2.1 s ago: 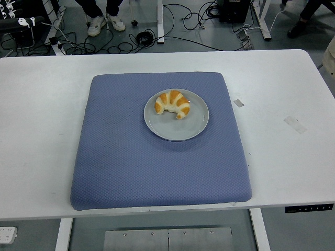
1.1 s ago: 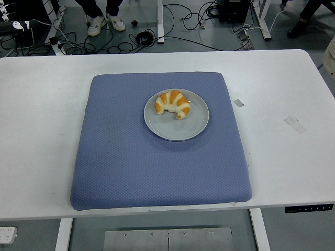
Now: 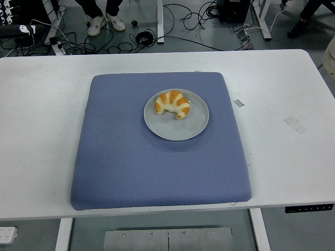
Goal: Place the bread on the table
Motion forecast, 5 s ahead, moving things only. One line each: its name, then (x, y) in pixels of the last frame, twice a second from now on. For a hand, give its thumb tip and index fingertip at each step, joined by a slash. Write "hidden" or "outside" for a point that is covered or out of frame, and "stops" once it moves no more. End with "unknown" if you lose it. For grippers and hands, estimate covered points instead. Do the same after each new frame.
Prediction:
white and black robot hand: (44, 28)/(21, 17) (53, 33)/(31, 14) (78, 43)/(59, 9) (102, 49)/(87, 8) (125, 54)/(115, 12) (131, 59)/(123, 16) (132, 60)/(124, 17) (138, 62)/(132, 19) (149, 70)/(145, 27) (161, 81)/(160, 38) (168, 89)/(172, 46)

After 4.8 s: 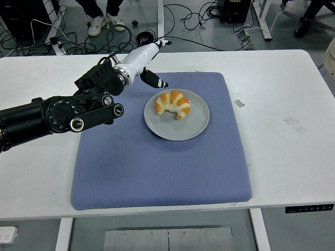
white and black robot hand: (169, 85)/(172, 43) (168, 94)/(172, 51) (165, 103)/(171, 60) (164, 111)/(171, 71) (164, 115)/(173, 78) (168, 114)/(178, 80) (164, 114)/(174, 83) (164, 112)/(173, 86) (170, 115)/(181, 91) (170, 113)/(181, 93) (170, 112)/(180, 92)

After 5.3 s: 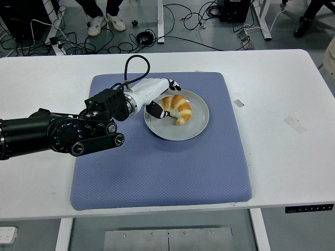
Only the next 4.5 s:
croissant bread: (176, 108) (176, 110) (177, 104) (157, 83) (129, 81) (111, 86) (110, 92) (113, 90) (114, 91) (114, 94)
white and black robot hand: (170, 113)/(181, 90) (171, 113)/(181, 96) (173, 103)/(182, 90) (153, 83)/(161, 70) (125, 81)/(132, 67) (107, 87)/(113, 73) (106, 92)/(112, 79) (107, 94)/(115, 74) (107, 83)/(110, 51) (93, 55)/(87, 19)

